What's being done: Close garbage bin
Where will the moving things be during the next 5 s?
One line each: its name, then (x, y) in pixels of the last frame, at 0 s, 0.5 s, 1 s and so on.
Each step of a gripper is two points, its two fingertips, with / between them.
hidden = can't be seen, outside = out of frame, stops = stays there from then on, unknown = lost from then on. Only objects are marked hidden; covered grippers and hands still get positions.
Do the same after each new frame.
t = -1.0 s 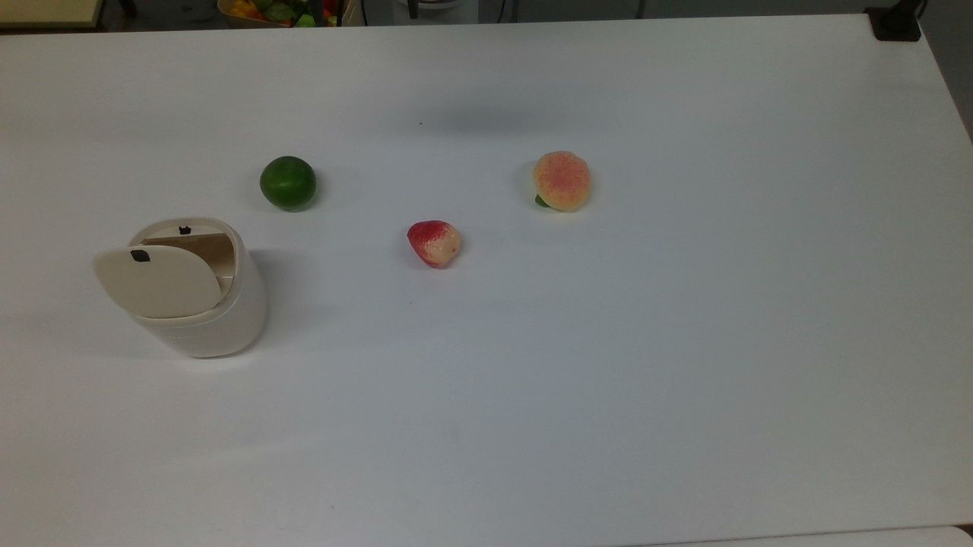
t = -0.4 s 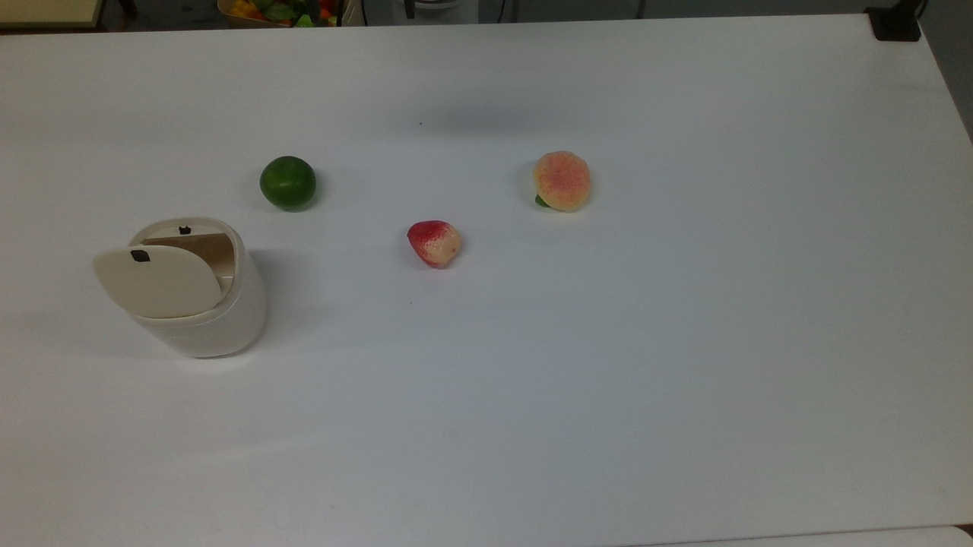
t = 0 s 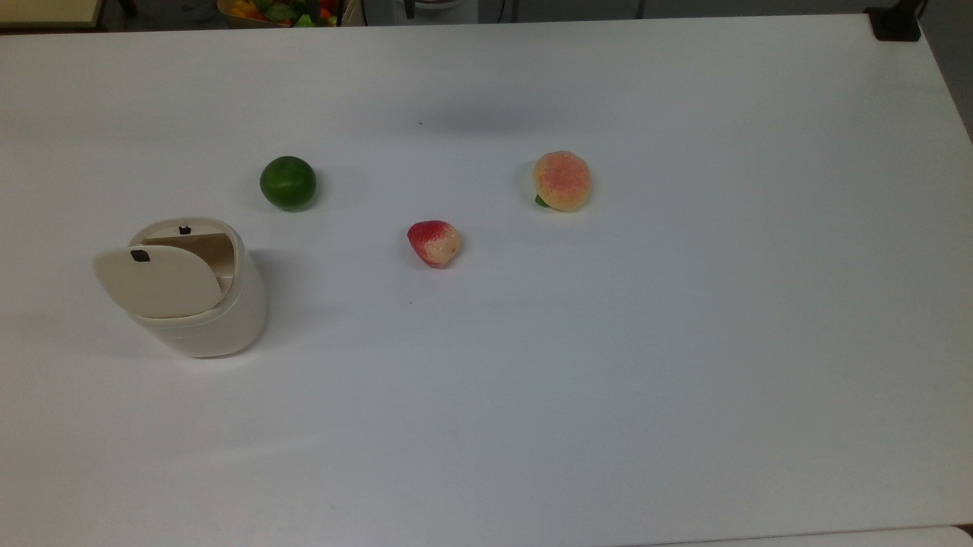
black robot gripper: (315, 21)/(411, 17) (318, 23)/(408, 20) (351, 32)/(380, 30) (358, 34)/(371, 34) (348, 50)/(357, 49) (304, 95)/(313, 93) (229, 153)/(240, 152) (149, 211)/(161, 210) (108, 260)/(121, 260) (110, 272)/(122, 272) (131, 261)/(143, 260)

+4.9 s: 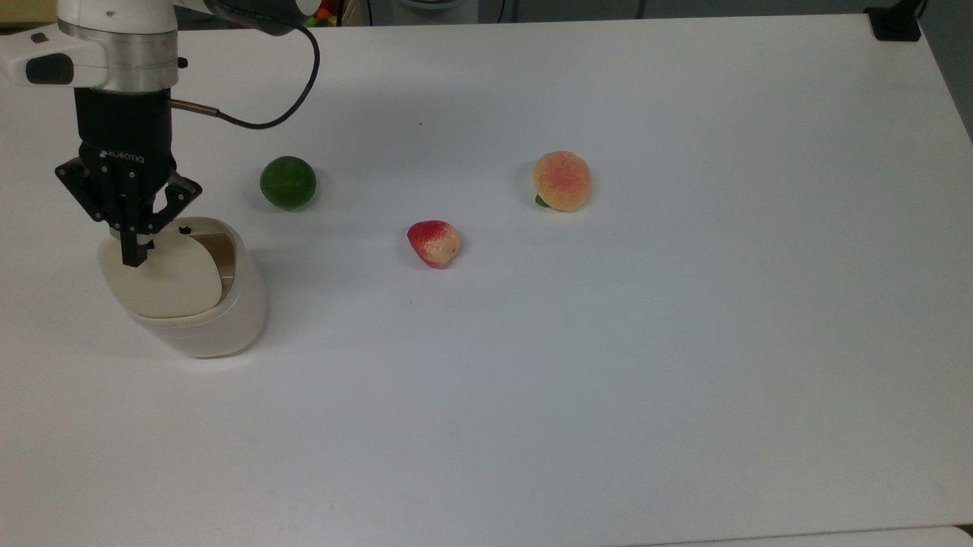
white garbage bin lid: (161, 275) (169, 267) (176, 265) (181, 266) stops
black robot gripper: (128, 264)/(140, 264) (146, 246)/(157, 245) (160, 238)/(170, 236) (166, 237)/(177, 236) (169, 237)/(179, 236) (160, 208)/(179, 208) (154, 144)/(208, 151) (187, 58)/(270, 72) outside outside outside

